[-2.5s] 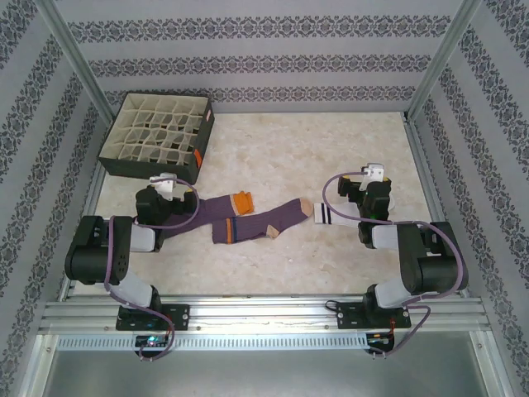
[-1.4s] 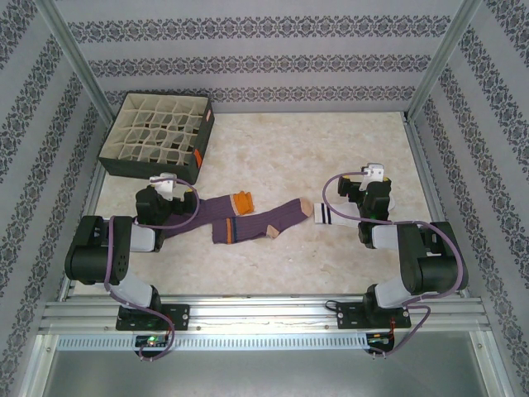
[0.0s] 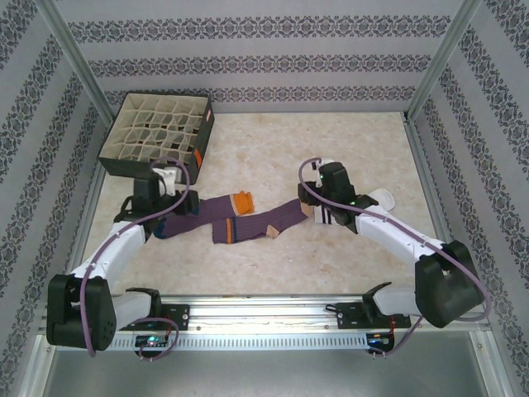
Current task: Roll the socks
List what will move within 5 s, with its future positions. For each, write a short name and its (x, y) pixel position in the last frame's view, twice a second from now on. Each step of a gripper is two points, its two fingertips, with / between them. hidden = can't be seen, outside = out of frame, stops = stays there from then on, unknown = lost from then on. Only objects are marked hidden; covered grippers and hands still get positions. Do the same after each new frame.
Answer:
purple sock with tan toe: (263, 222) (266, 220) (268, 218) (271, 216) (271, 216) (270, 215) stops
robot's left gripper: (183, 195)/(196, 195) (228, 232)/(232, 233) (246, 242)/(251, 243) (254, 237)/(266, 240) (243, 236)/(252, 238) (256, 248)/(264, 251) (241, 221)/(252, 226) (227, 222)/(237, 223) (222, 226)/(233, 228) (220, 224)/(230, 229) (244, 235)/(250, 251)
robot's right gripper: (303, 186)/(317, 185) (294, 224)/(300, 224) (293, 214)/(298, 214) (298, 173)/(303, 172) (280, 182)/(285, 181) (268, 175)/(273, 174) (274, 193)/(282, 188) (267, 249)/(274, 239) (264, 259)/(269, 248) (262, 251)/(262, 250) (266, 241)/(266, 241)

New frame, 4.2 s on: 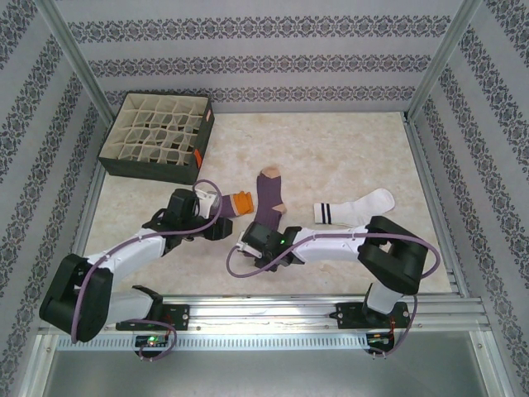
robot's left gripper: (222, 223)/(233, 225) (223, 223)/(232, 230) (249, 235)/(254, 252) (256, 225)/(261, 245) (258, 235)/(259, 240) (264, 237)/(264, 237) (267, 231)/(267, 232) (267, 230)/(267, 231) (258, 226)/(262, 235) (262, 227)/(263, 237) (267, 235)/(266, 244)
robot's right gripper: (263, 257)/(265, 252) (266, 245)/(266, 245) (269, 242)/(269, 241) (266, 244)/(266, 243) (267, 245)/(267, 244) (274, 236)/(280, 234) (277, 227)/(285, 225) (277, 232)/(286, 230) stops

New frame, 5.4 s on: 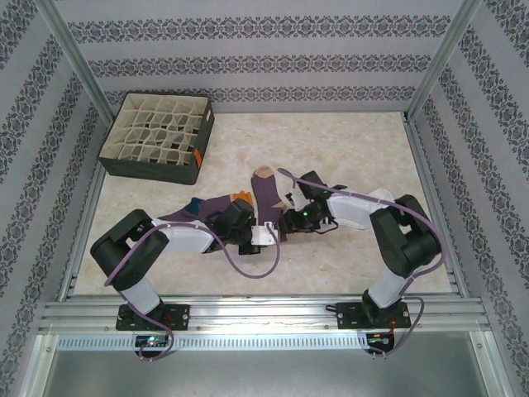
purple sock with tan toe: (268, 205) (268, 207) (265, 204) (264, 203) (266, 207) (270, 214) (272, 217) (273, 216) stops
robot's left gripper: (268, 240)/(268, 240) (265, 237)/(265, 237) (263, 231)/(263, 231) (261, 229)/(261, 229) (255, 230)/(257, 234) (262, 229)/(265, 244) (266, 241)/(267, 244) (271, 238)/(271, 238) (270, 236)/(270, 238) (263, 234)/(264, 242) (267, 241)/(266, 250)
robot's right gripper: (281, 231)/(292, 230) (282, 217)/(285, 218) (271, 226)/(277, 226) (268, 231)/(272, 230) (274, 240)/(274, 240) (277, 246)/(277, 246) (275, 248)/(275, 248) (276, 242)/(283, 243) stops

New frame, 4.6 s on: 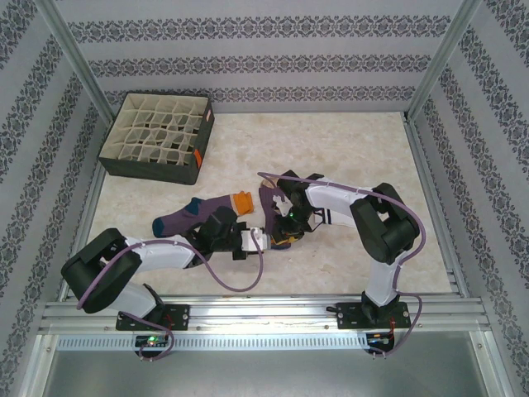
robot's left gripper: (265, 237)/(266, 245) (269, 238)/(268, 248) (274, 240)/(274, 241) (273, 240)/(273, 240) (272, 238)/(272, 238) (271, 236)/(271, 236) (267, 235)/(269, 237) (263, 235)/(264, 244) (271, 239)/(269, 250) (276, 235)/(275, 245) (281, 234)/(281, 238)
robot's right gripper: (278, 244)/(284, 243) (279, 245)/(284, 244) (281, 241)/(291, 242) (290, 230)/(298, 231) (283, 219)/(290, 220) (279, 231)/(285, 231) (284, 231)/(286, 231) (285, 231)/(286, 231) (285, 232)/(286, 232) (284, 232)/(286, 232) (284, 232)/(290, 232)

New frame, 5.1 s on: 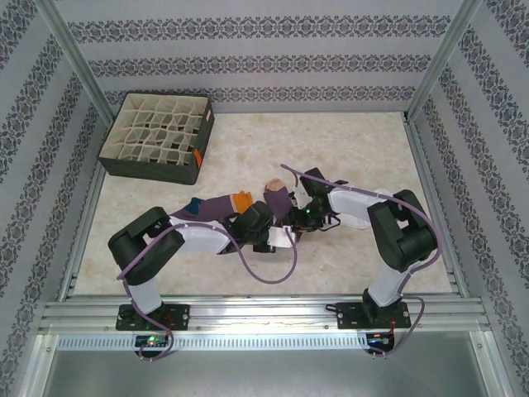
robot's left gripper: (281, 235)/(281, 236) (282, 240)/(282, 241) (284, 238)/(285, 239) (279, 236)/(280, 240) (270, 235)/(271, 249) (277, 234)/(277, 247) (281, 238)/(281, 238) (278, 231)/(278, 232) (277, 232)/(277, 233) (264, 232)/(267, 244) (276, 240)/(276, 255)
robot's right gripper: (285, 231)/(294, 231) (298, 221)/(308, 222) (289, 233)/(298, 234) (289, 232)/(290, 232) (289, 232)/(289, 232) (289, 232)/(289, 232) (289, 231)/(299, 232) (291, 225)/(301, 226) (286, 228)/(290, 228) stops

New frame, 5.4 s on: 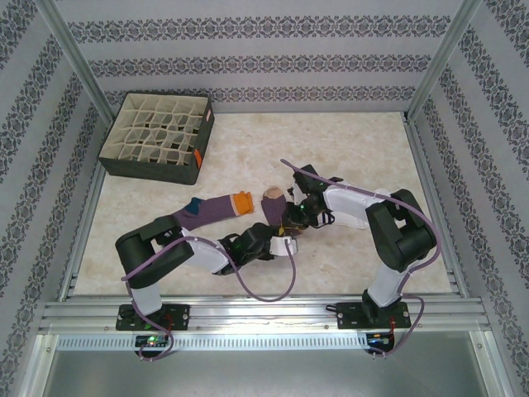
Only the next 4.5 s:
purple sock with tan toe: (278, 213) (283, 210) (288, 204) (288, 204) (287, 207) (285, 209) (286, 212) (290, 216) (294, 220) (292, 221)
robot's left gripper: (281, 230)/(282, 237) (281, 230)/(282, 231) (285, 218)/(286, 219) (285, 219)/(286, 220) (278, 225)/(280, 230) (267, 229)/(270, 245) (280, 217)/(282, 234) (284, 224)/(284, 228) (291, 232)/(291, 233) (289, 231)/(289, 232)
robot's right gripper: (285, 227)/(288, 228) (284, 224)/(296, 227) (295, 216)/(306, 219) (290, 210)/(302, 210) (290, 219)/(291, 219) (290, 220)/(291, 220) (290, 220)/(290, 220) (290, 220)/(290, 220) (297, 223)/(308, 226) (297, 228)/(307, 231)

